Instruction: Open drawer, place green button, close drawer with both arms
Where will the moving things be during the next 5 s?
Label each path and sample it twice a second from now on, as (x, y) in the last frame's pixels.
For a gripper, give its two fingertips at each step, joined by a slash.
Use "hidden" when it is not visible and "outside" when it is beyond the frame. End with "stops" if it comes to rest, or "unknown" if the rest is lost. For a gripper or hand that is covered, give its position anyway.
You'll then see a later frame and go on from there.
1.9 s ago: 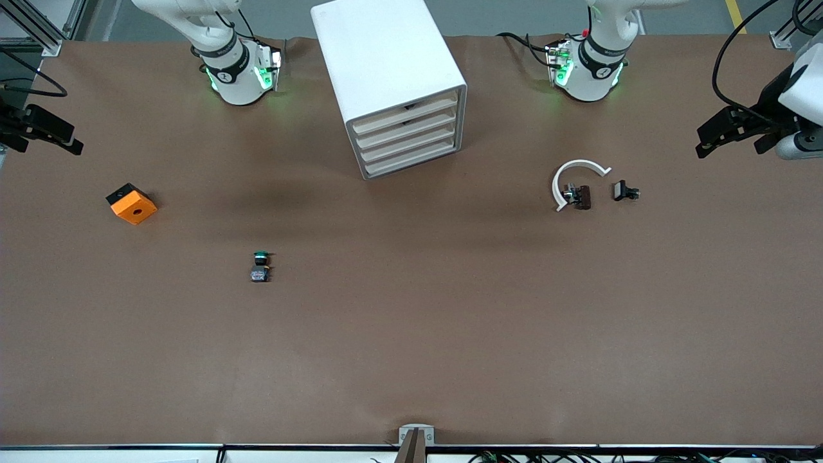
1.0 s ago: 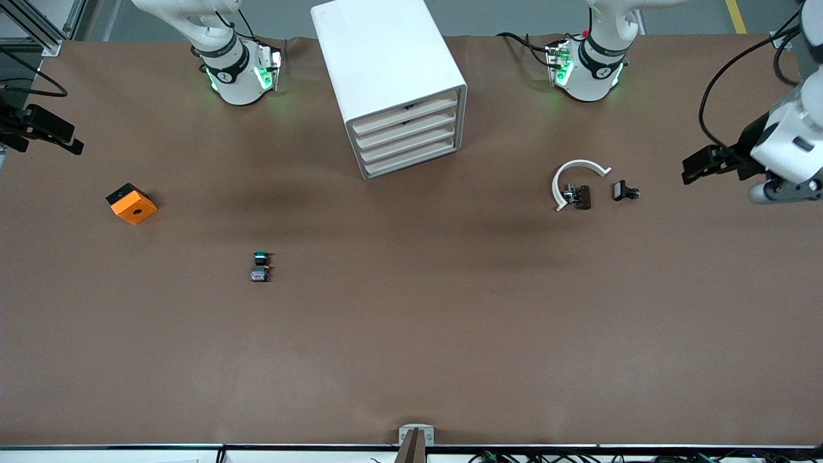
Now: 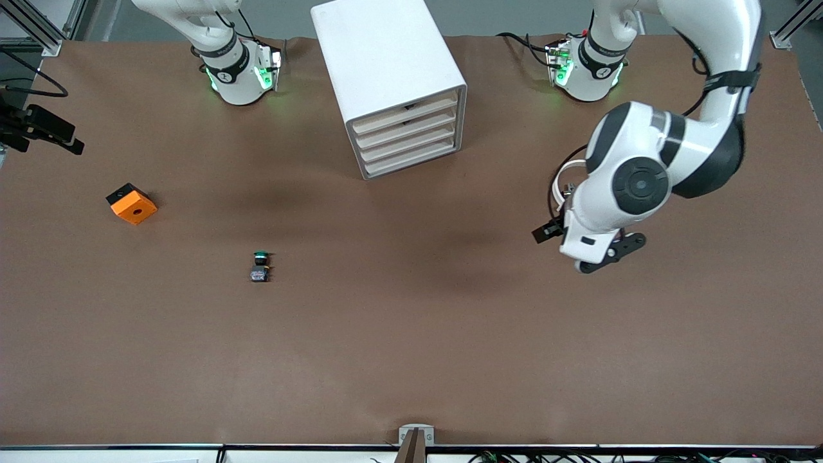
white drawer: (404, 125) (404, 125) (404, 125) (404, 125) (404, 125) (404, 125) (404, 125) (404, 125) (404, 125) (409, 138) (414, 151)
robot's left gripper: (542, 234)/(578, 215) (500, 230)/(523, 200) (475, 219)/(478, 185) (441, 190)/(439, 160) (429, 170)/(422, 143) (421, 153)/(417, 137) (415, 149)/(411, 133) (408, 139)/(407, 136) (409, 141)/(408, 139) (418, 160)/(417, 157) (426, 180)/(425, 177)
robot's right gripper: (30, 148)/(81, 150) (30, 148)/(81, 150) (30, 148)/(81, 150) (27, 151)/(76, 155) (53, 189)/(99, 193) (134, 236)/(172, 238) (209, 253)/(245, 254) (226, 266)/(261, 268) (245, 268)/(278, 271) (239, 271)/(272, 274) (240, 275)/(271, 278)

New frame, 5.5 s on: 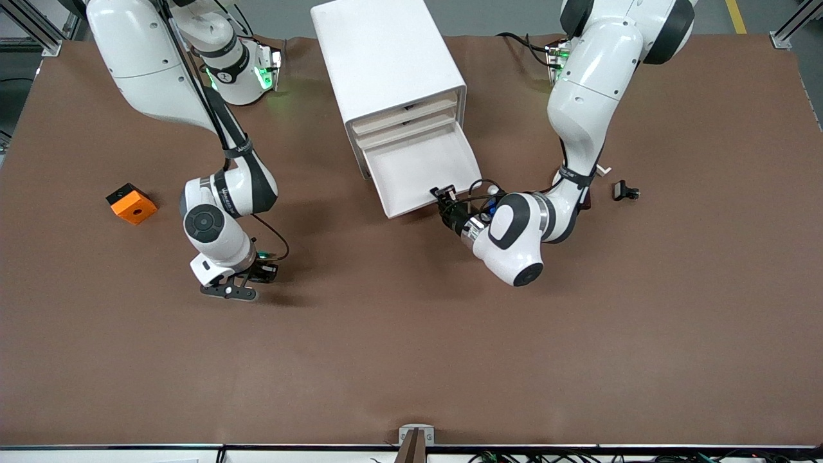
green push button: (262, 266) (276, 258) (322, 232) (374, 203) (404, 184) (414, 182) (422, 182) stops
robot's left gripper: (432, 192)/(432, 190) (434, 207)/(432, 200) (437, 232)/(431, 209) (461, 256)/(455, 224) (496, 281)/(498, 240) (559, 275)/(581, 237) (660, 227)/(704, 203) (692, 210)/(741, 192) (700, 187)/(749, 172) (700, 171)/(750, 159) (690, 161)/(743, 154)
robot's right gripper: (251, 278)/(265, 279) (257, 272)/(271, 276) (311, 241)/(325, 248) (362, 208)/(375, 218) (391, 186)/(402, 196) (408, 188)/(418, 198) (414, 189)/(424, 200) (412, 184)/(422, 195) (412, 181)/(423, 193) (402, 179)/(427, 203) (360, 191)/(392, 214)

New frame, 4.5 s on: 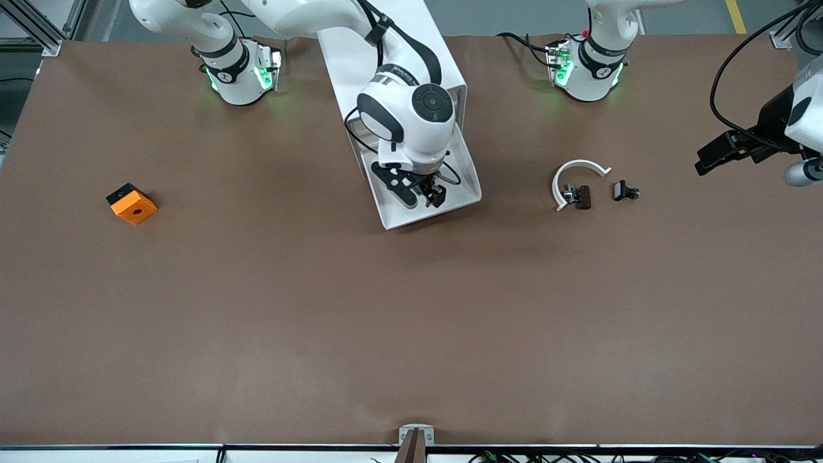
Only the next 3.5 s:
robot's left gripper: (700, 171)/(750, 159) (690, 161)/(743, 154) (688, 159)/(742, 155) (685, 154)/(738, 150) (681, 155)/(733, 151) (686, 155)/(739, 151) (688, 157)/(741, 153) (691, 163)/(744, 159)
robot's right gripper: (402, 179)/(427, 203) (360, 191)/(392, 214) (256, 194)/(298, 211) (144, 192)/(190, 201) (104, 173)/(150, 176) (81, 172)/(128, 172) (73, 172)/(121, 172) (53, 164)/(102, 165)

